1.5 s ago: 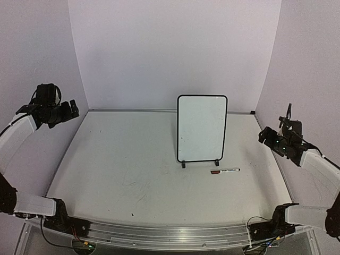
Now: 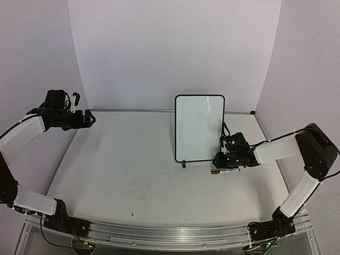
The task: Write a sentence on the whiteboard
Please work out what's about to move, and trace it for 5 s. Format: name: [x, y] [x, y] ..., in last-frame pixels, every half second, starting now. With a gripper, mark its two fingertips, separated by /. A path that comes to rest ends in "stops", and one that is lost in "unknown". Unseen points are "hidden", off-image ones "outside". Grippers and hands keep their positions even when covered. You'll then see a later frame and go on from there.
black-framed whiteboard: [199, 129] [198, 129] [197, 129] [195, 132] [193, 134] [184, 138] [177, 138] [169, 139] [174, 139] [178, 136] [179, 132]
left gripper: [95, 121]/[95, 118] [118, 126]/[117, 123] [140, 132]/[138, 129] [174, 140]/[172, 135] [176, 135]/[175, 133] [167, 142]/[166, 140] [160, 143]/[159, 141] [154, 145]/[153, 143] [158, 147]/[157, 144] [163, 145]/[162, 143] [166, 143]/[164, 140]
right gripper: [215, 166]/[214, 161] [213, 169]/[213, 164] [211, 172]/[212, 166] [211, 174]/[210, 168] [210, 176]/[209, 170] [202, 181]/[201, 174] [202, 173]/[199, 165] [202, 165]/[196, 156] [200, 142]/[197, 137] [195, 129]/[196, 126] [193, 127]/[195, 125]

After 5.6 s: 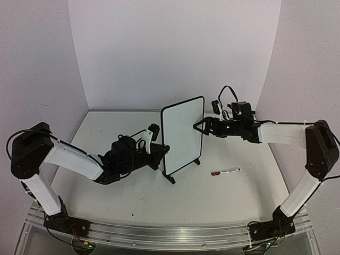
black-framed whiteboard: [183, 135] [180, 136] [177, 137] [173, 137] [171, 138] [171, 138] [171, 138] [171, 138] [170, 138] [168, 138] [165, 138]
left gripper: [169, 148]/[168, 146] [167, 151]/[166, 148] [166, 152]/[164, 149] [164, 152]/[162, 150] [161, 160]/[158, 157] [158, 162]/[154, 159] [146, 158]/[142, 155] [131, 155]/[128, 152] [132, 157]/[129, 154] stops
right gripper: [193, 127]/[195, 125] [193, 127]/[195, 125] [194, 129]/[196, 127] [196, 131]/[197, 129] [199, 145]/[199, 142] [199, 151]/[199, 148] [199, 156]/[197, 154] [198, 161]/[195, 158] [197, 162]/[195, 159] [194, 164]/[192, 162] [189, 171]/[188, 168]

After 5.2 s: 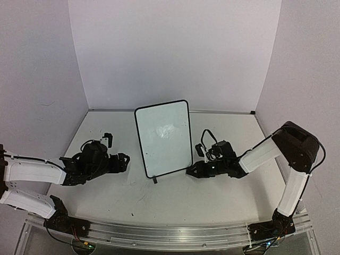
white marker: hidden [227, 171] [227, 171] [227, 171] [227, 171] [228, 171] [228, 169] [226, 151] [207, 138] [194, 128] [193, 126]
red marker cap: [216, 173] [216, 173] [216, 173] [216, 173] [216, 173] [219, 177] [222, 178] [220, 161] [201, 150] [188, 141] [186, 139]
left gripper: [130, 159]/[126, 156] [124, 157]/[122, 154] [118, 126]/[116, 123] [117, 131]/[115, 128] [116, 135]/[115, 132] [117, 136]/[115, 132] [120, 136]/[118, 133] [138, 143]/[135, 138] [169, 147]/[167, 142] [190, 148]/[188, 143] [190, 145]/[187, 142]
right gripper: [188, 173]/[186, 170] [198, 164]/[195, 160] [232, 169]/[228, 167] [233, 171]/[227, 166] [233, 173]/[226, 166] [231, 172]/[226, 168] [229, 169]/[227, 166] [227, 149]/[225, 146] [209, 136]/[206, 132] [196, 126]/[194, 123] [194, 124]/[192, 121]

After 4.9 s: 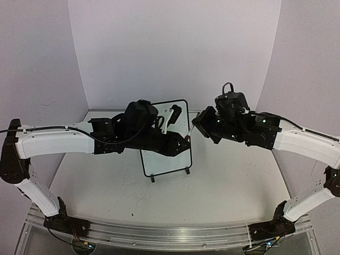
white marker: [193, 126] [191, 128] [186, 139] [182, 154] [182, 157] [181, 158] [179, 158] [178, 157] [177, 157] [180, 154] [190, 146]
red marker cap: [186, 139] [182, 140] [173, 150] [162, 163] [162, 165] [160, 166] [159, 165] [159, 164] [159, 164] [158, 164] [154, 170]
left gripper: [190, 146]/[188, 142] [185, 147]/[182, 144] [173, 157]/[171, 154] [160, 171]/[160, 167] [159, 173]/[159, 169] [158, 174]/[158, 170] [157, 173]/[157, 169] [156, 172]/[156, 168] [156, 172]/[156, 168] [156, 172]/[156, 168] [151, 178]/[151, 174]
right gripper: [194, 124]/[192, 121] [194, 124]/[190, 119] [191, 130]/[182, 122] [182, 141]/[176, 133] [178, 152]/[175, 144] [175, 156]/[172, 150] [173, 160]/[170, 154] [173, 162]/[169, 155] [172, 162]/[169, 157] [176, 158]/[174, 155] [190, 149]/[189, 145]

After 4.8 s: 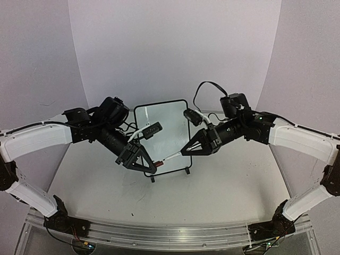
white marker: [183, 152] [199, 140] [217, 134] [219, 138] [220, 143] [216, 142] [186, 139] [174, 127] [167, 118] [162, 115] [158, 113]
red marker cap: [158, 164] [150, 177] [133, 191] [121, 181] hidden [120, 180] stops
left gripper: [155, 172]/[155, 168] [147, 184]/[147, 180] [132, 197]/[132, 193] [121, 187]/[122, 183] [120, 185]/[122, 180] [127, 171]/[126, 165] [135, 128]/[133, 123] [137, 120]/[135, 117] [138, 118]/[136, 116] [138, 119]/[137, 117] [139, 121]/[138, 119]
right gripper: [182, 155]/[181, 151] [199, 142]/[198, 139] [214, 136]/[214, 133] [216, 140]/[216, 137] [217, 144]/[217, 142] [213, 144]/[213, 141] [183, 140]/[183, 138] [171, 128]/[172, 126] [164, 119]/[164, 117] [159, 116]/[159, 113] [155, 114]/[156, 112]

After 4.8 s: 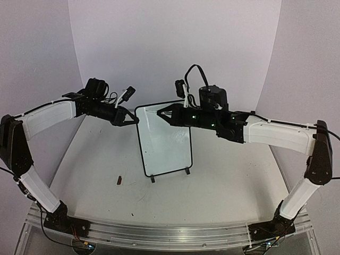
white marker: [159, 112] [155, 115] [154, 117] [153, 120] [153, 123] [156, 121] [157, 116] [155, 119] [154, 120] [155, 121] [158, 120]
right gripper: [157, 113]/[157, 111] [151, 116]/[152, 114] [151, 119]/[151, 116] [150, 121]/[150, 119] [151, 124]/[151, 122] [153, 122]/[154, 120] [154, 117]/[155, 115] [152, 120]/[153, 117] [151, 121]/[152, 119] [152, 122]/[153, 120] [156, 121]/[156, 119]

